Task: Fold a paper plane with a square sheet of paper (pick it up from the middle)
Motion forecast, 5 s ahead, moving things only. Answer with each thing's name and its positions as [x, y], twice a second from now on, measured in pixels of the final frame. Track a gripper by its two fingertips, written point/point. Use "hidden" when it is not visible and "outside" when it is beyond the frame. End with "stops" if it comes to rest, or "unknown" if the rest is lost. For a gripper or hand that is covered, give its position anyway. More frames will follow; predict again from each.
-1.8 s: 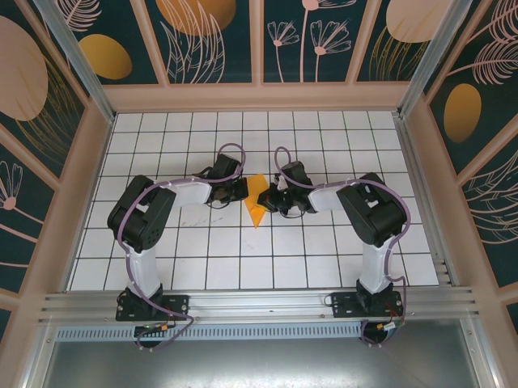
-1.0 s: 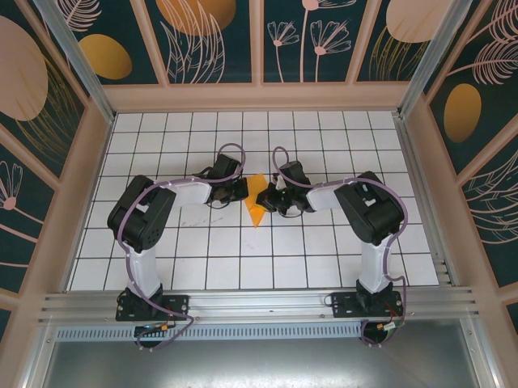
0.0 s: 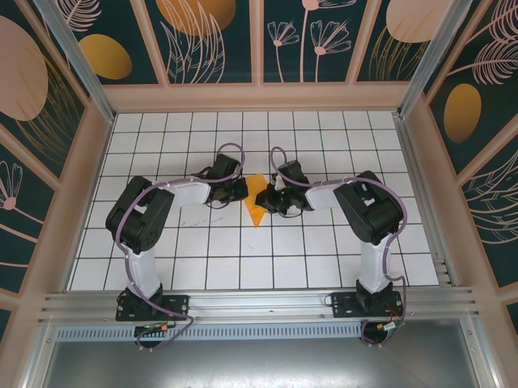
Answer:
robot's left gripper: [243, 193]/[245, 192] [234, 186]/[241, 183] [244, 194]/[248, 192] [246, 202]/[251, 201] [243, 201]/[249, 200] stops
robot's right gripper: [255, 204]/[257, 205] [250, 200]/[257, 205] [254, 204]/[256, 205] [255, 204]/[256, 205] [255, 204]/[256, 205] [255, 204]/[256, 205] [256, 205]/[257, 206] [256, 208]/[257, 209] [257, 209]/[258, 210] [249, 216]/[250, 216] [249, 221]/[250, 221]

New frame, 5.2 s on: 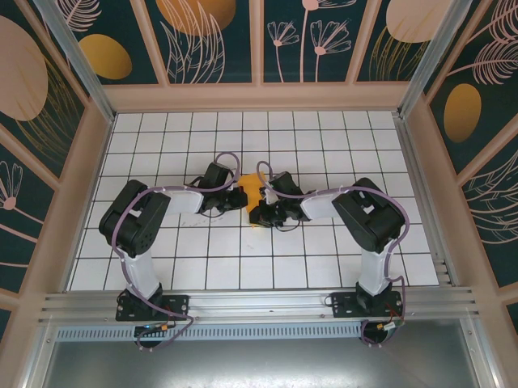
robot's left gripper: [245, 202]/[246, 202] [245, 202]/[246, 202] [245, 202]/[246, 202] [234, 198]/[239, 197] [247, 209]/[247, 209] [249, 219]/[250, 219] [249, 218]/[249, 218] [248, 219]/[249, 219] [248, 219]/[249, 219] [248, 219]/[248, 219] [240, 225]/[240, 225]
robot's right gripper: [249, 222]/[250, 223] [252, 217]/[253, 218] [259, 203]/[260, 204] [259, 205]/[259, 205] [258, 206]/[258, 207] [258, 206]/[258, 207] [256, 208]/[257, 209] [260, 205]/[261, 205] [272, 189]/[273, 190] [258, 204]/[259, 204] [259, 203]/[259, 204]

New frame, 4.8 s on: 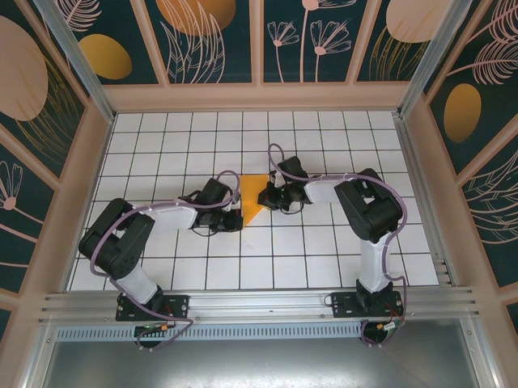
orange folded paper: [254, 196] [254, 196] [254, 195] [255, 195] [255, 195] [255, 195] [255, 195] [255, 195] [259, 195] [266, 195] [274, 195]
robot's left gripper: [241, 226]/[242, 226] [248, 212]/[249, 212] [249, 215]/[249, 215] [248, 215]/[248, 215] [249, 209]/[251, 209] [247, 200]/[248, 200] [243, 201]/[244, 201] [244, 201]/[244, 201] [241, 198]/[246, 198] [243, 190]/[256, 190] [245, 194]/[259, 198]
robot's right gripper: [259, 204]/[259, 204] [259, 203]/[259, 203] [259, 200]/[261, 201] [261, 202]/[262, 202] [277, 189]/[283, 192] [272, 191]/[280, 198] [265, 195]/[272, 200] [262, 195]/[267, 199] [263, 195]/[263, 196] [276, 191]/[276, 191] [280, 195]/[280, 195]

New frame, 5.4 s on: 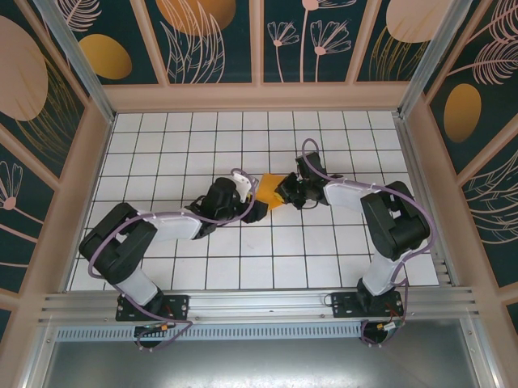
orange folded paper: [271, 193] [272, 193] [273, 194] [275, 195] [275, 199] stops
robot's left gripper: [254, 198]/[267, 205] [258, 200]/[269, 209] [259, 202]/[263, 206] [262, 207]/[263, 207] [267, 212]/[268, 212] [261, 215]/[262, 215] [261, 213]/[262, 213] [266, 213]/[266, 213] [266, 214]/[266, 214] [265, 214]/[265, 214] [257, 205]/[265, 204]
robot's right gripper: [276, 194]/[276, 194] [275, 193]/[276, 193] [274, 192]/[276, 195] [279, 182]/[285, 192] [283, 198]/[291, 203] [282, 196]/[289, 200] [271, 197]/[278, 201] [272, 198]/[280, 202] [275, 200]/[283, 205] [274, 200]/[283, 205] [271, 198]/[281, 204]

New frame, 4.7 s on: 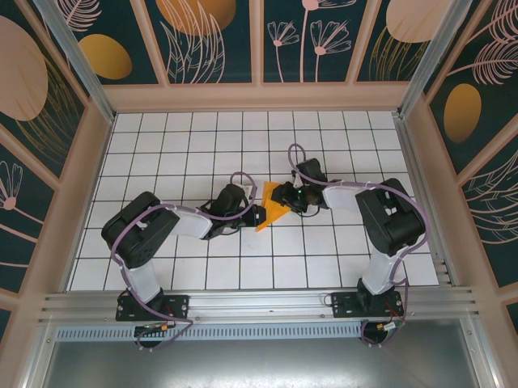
robot's left gripper: [262, 214]/[266, 214] [258, 203]/[263, 203] [258, 210]/[265, 209] [266, 211]/[269, 210] [267, 210]/[269, 210] [260, 206]/[265, 206] [264, 206]/[267, 206] [266, 210]/[268, 210] [264, 212]/[265, 212] [262, 205]/[265, 204] [264, 204]/[266, 204]

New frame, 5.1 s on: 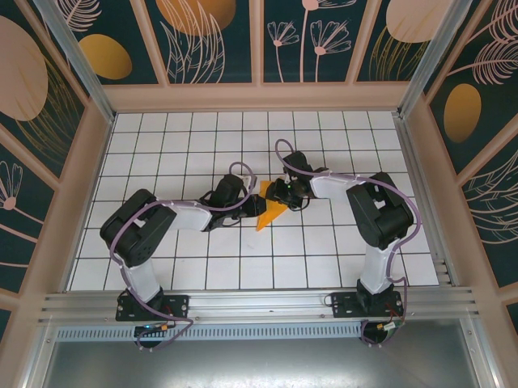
robot's right gripper: [270, 200]/[281, 205] [270, 201]/[281, 205] [271, 201]/[281, 205] [272, 202]/[281, 205] [275, 195]/[284, 199] [268, 200]/[268, 200] [275, 197]/[275, 197] [272, 193]/[273, 194] [275, 189]/[275, 189] [292, 177]/[292, 177] [266, 198]/[266, 198]

